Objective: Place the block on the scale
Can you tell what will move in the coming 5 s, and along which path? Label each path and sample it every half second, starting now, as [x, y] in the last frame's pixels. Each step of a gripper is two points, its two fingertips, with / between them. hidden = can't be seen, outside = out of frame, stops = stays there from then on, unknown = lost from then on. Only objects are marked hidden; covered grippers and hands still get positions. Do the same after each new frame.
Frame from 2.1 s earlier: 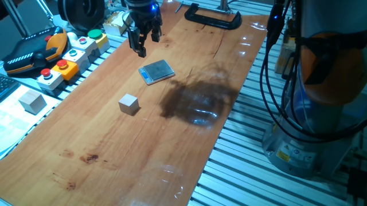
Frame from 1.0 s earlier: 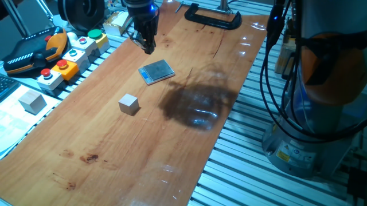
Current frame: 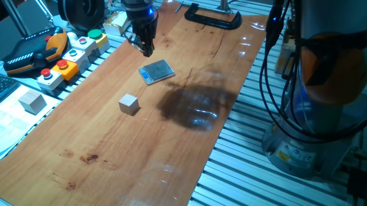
gripper: [149, 54]/[149, 54] [146, 58]/[146, 58] [143, 67]/[143, 67] [141, 74]/[142, 74] [140, 77]/[140, 77] [138, 86]/[138, 86] [137, 89]/[137, 89] [137, 89]/[137, 89] [137, 89]/[137, 89] [136, 89]/[136, 89] [132, 92]/[136, 87]

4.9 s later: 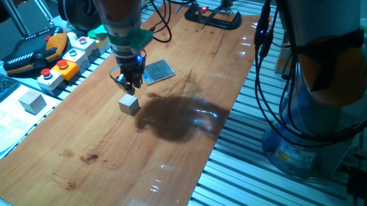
small wooden block: [129, 105] [129, 105] [129, 105] [129, 105] [129, 105] [129, 105] [129, 105] [129, 105] [130, 105] [131, 104] [132, 96]
gripper: [134, 91]/[136, 88] [127, 95]/[136, 86] [122, 101]/[136, 87] [121, 103]/[134, 90] [120, 105]/[134, 92] [120, 107]/[133, 94] [120, 109]/[133, 96] [120, 110]/[133, 97] [122, 109]/[133, 98] [125, 108]/[133, 99] [127, 101]/[135, 92]

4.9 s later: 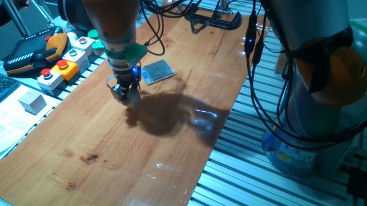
small wooden block: [131, 98] [137, 87] [142, 80] [145, 77] [146, 77] [146, 77] [147, 76] [150, 71] [152, 67] [154, 65] [156, 63]
gripper: [125, 103]/[134, 94] [131, 92]/[139, 84] [137, 84]/[144, 76] [140, 81]/[147, 73] [141, 81]/[148, 73] [141, 81]/[148, 73] [141, 81]/[148, 73] [145, 76]/[151, 67] [148, 69]/[154, 61] [151, 66]/[157, 58] [153, 65]/[158, 58]

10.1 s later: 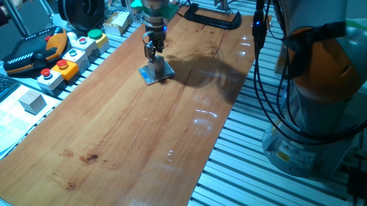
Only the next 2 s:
gripper: [152, 63]/[159, 54] [151, 59]/[158, 51] [149, 58]/[154, 53] [152, 57]/[153, 56] [156, 54]/[156, 54]

